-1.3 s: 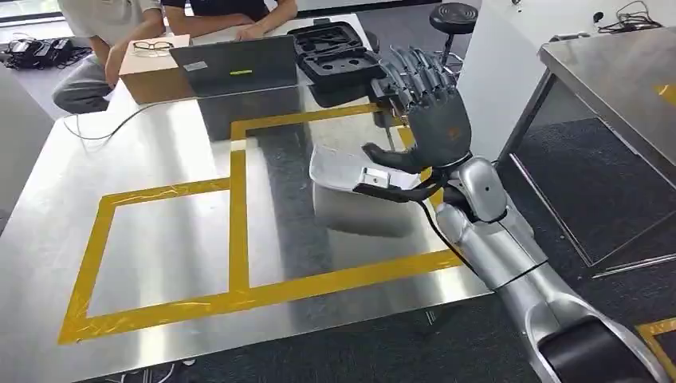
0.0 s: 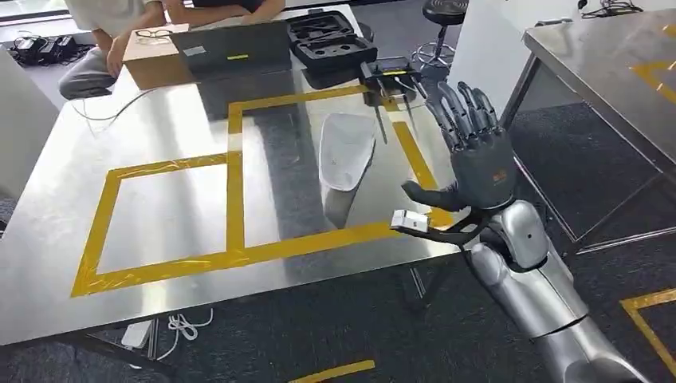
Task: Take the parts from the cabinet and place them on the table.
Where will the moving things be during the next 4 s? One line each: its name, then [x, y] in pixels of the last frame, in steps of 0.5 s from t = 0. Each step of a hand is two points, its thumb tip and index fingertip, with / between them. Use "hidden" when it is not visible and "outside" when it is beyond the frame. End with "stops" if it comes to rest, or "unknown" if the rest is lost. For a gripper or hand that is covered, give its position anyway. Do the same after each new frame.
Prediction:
white plastic part: [346, 151] [354, 135] [353, 119] [354, 107] [353, 95] [359, 84] [354, 79] [356, 71] [353, 61]
right robot hand: [404, 185]/[426, 97] [397, 178]/[420, 90] [381, 167]/[403, 73] [374, 164]/[398, 68] [379, 165]/[404, 72] [384, 158]/[408, 71] [392, 146]/[416, 65] [403, 132]/[429, 54] [409, 124]/[439, 47]

